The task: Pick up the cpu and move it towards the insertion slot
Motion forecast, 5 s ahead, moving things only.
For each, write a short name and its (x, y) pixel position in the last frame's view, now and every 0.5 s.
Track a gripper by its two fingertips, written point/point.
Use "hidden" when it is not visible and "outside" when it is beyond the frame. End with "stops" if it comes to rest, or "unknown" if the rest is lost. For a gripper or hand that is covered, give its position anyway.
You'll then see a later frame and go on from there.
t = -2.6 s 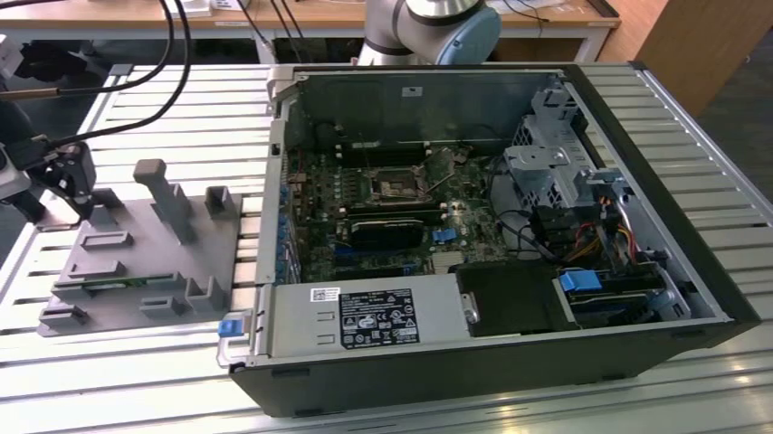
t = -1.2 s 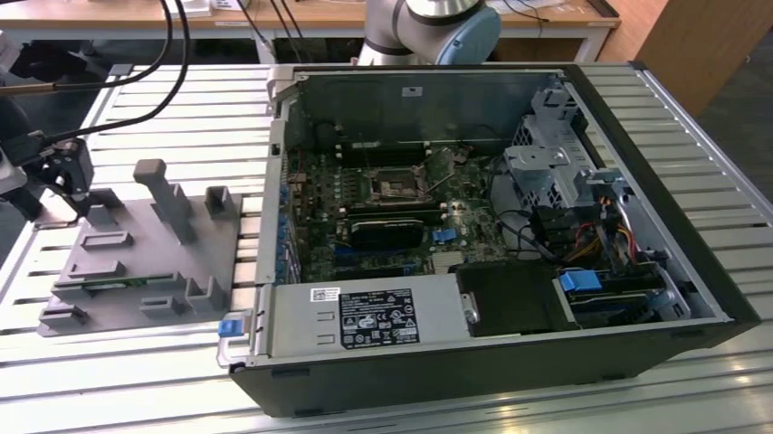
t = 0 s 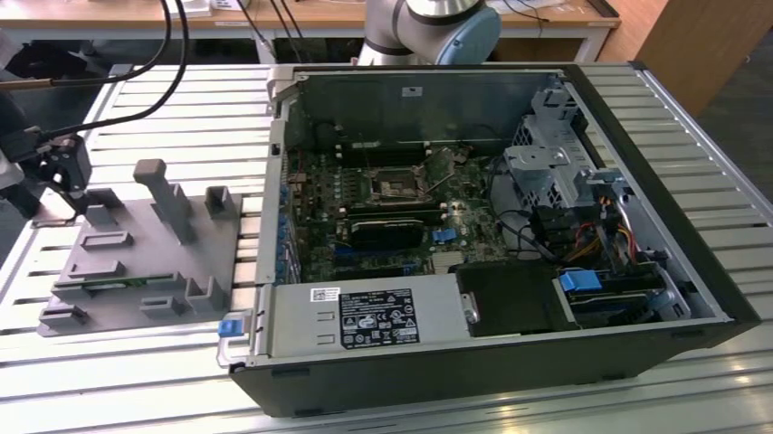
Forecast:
square silver CPU: (53, 209) (52, 208) (51, 207) (51, 206) (50, 206) (49, 205) (47, 204) (46, 203) (44, 200) (43, 198) (40, 195)
gripper: (79, 208)/(36, 211) (78, 207)/(35, 210) (77, 206)/(35, 209) (77, 205)/(34, 208) (76, 205)/(33, 208) (76, 204)/(33, 207) (75, 203)/(32, 206) (73, 201)/(30, 204) (71, 199)/(27, 202) (69, 197)/(25, 200) (67, 194)/(23, 197)

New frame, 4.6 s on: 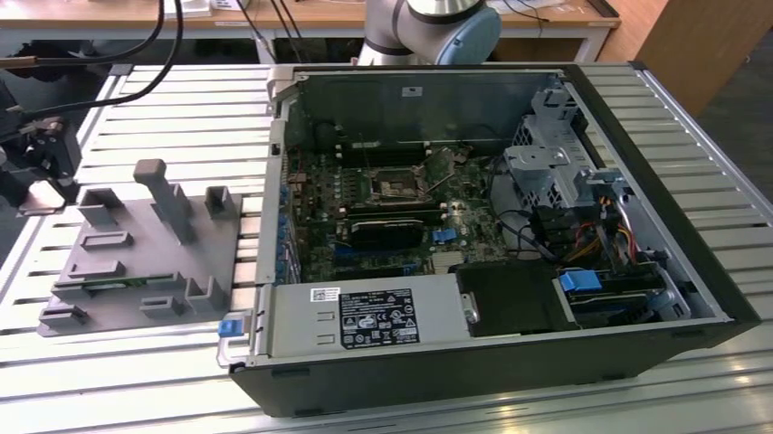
square silver CPU: (42, 198) (39, 194) (36, 191) (33, 189) (31, 186) (29, 184) (28, 182) (28, 181) (28, 179) (28, 178) (24, 173)
gripper: (69, 196)/(25, 199) (66, 193)/(22, 196) (64, 190)/(18, 193) (61, 187)/(16, 190) (59, 185)/(13, 188) (57, 183)/(11, 185) (55, 180)/(9, 183) (56, 180)/(10, 183) (61, 179)/(15, 182) (59, 177)/(13, 180) (54, 171)/(7, 174)

